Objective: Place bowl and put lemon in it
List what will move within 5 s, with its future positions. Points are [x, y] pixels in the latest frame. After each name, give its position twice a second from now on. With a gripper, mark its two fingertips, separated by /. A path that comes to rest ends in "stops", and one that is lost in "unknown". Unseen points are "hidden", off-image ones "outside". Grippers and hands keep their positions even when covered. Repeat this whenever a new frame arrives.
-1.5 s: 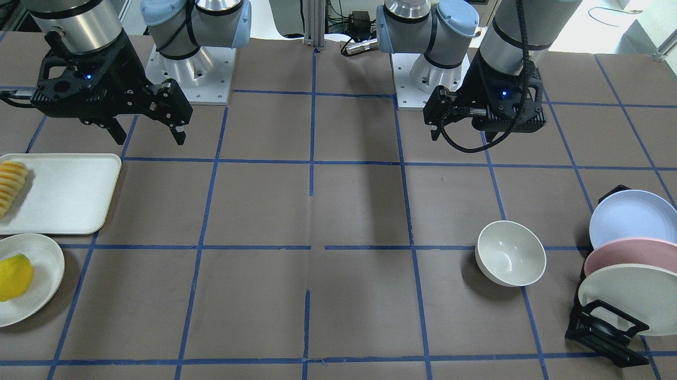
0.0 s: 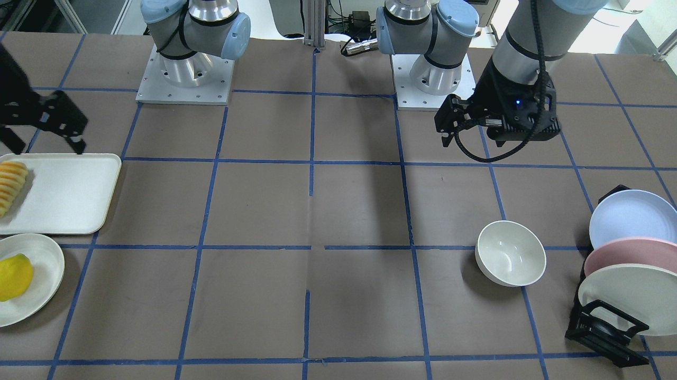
white bowl: [510, 253] [510, 253] [510, 253] [510, 253] [510, 253] [510, 253] [511, 252] [482, 248] [428, 244] [388, 244] [347, 244]
yellow lemon: [13, 277] [13, 277] [13, 277] [13, 277] [13, 277] [10, 272] [4, 262] hidden hidden hidden hidden
robot's left gripper: [503, 146]/[455, 148] [566, 167]/[526, 176] [567, 200]/[532, 209] [555, 214]/[523, 224] [550, 227]/[519, 237] [543, 235]/[519, 243] [530, 241]/[530, 241] [528, 244]/[528, 244] [440, 236]/[440, 236] [364, 231]/[364, 231] [348, 238]/[348, 238]
robot's right gripper: [49, 152]/outside outside outside [25, 279]/outside [33, 286]/outside [24, 281]/outside [19, 275]/outside outside outside [19, 160]/outside [93, 161]/[59, 159]

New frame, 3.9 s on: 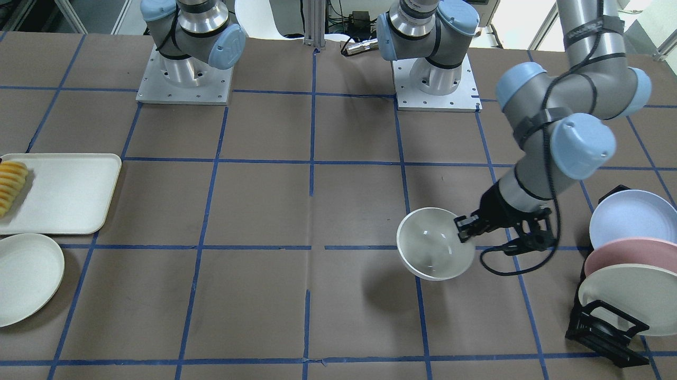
white bowl: [435, 244] [394, 244] [354, 244] [314, 244] stops
yellow lemon: hidden hidden hidden [86, 156] [89, 156] [155, 179] [225, 202] [294, 226] [303, 237] [310, 247] [315, 254]
robot's left gripper: [462, 238]/[462, 238] [369, 231]/[369, 231] [350, 236]/[350, 236] [347, 244]/[340, 246] [389, 245]/[354, 249] [426, 232]/[384, 235] [451, 214]/[408, 217] [476, 207]/[431, 209] [479, 188]/[432, 188] [483, 160]/[435, 158] [485, 156]/[436, 153]
robot's right gripper: outside [12, 160]/outside [83, 160]/[48, 159] [113, 162]/[79, 160] [115, 162]/[81, 160] [158, 184]/[126, 183] [280, 225]/[251, 229] [318, 231]/[292, 236] [325, 251]/[301, 256] [330, 255]/[301, 261] [325, 215]/[282, 223]

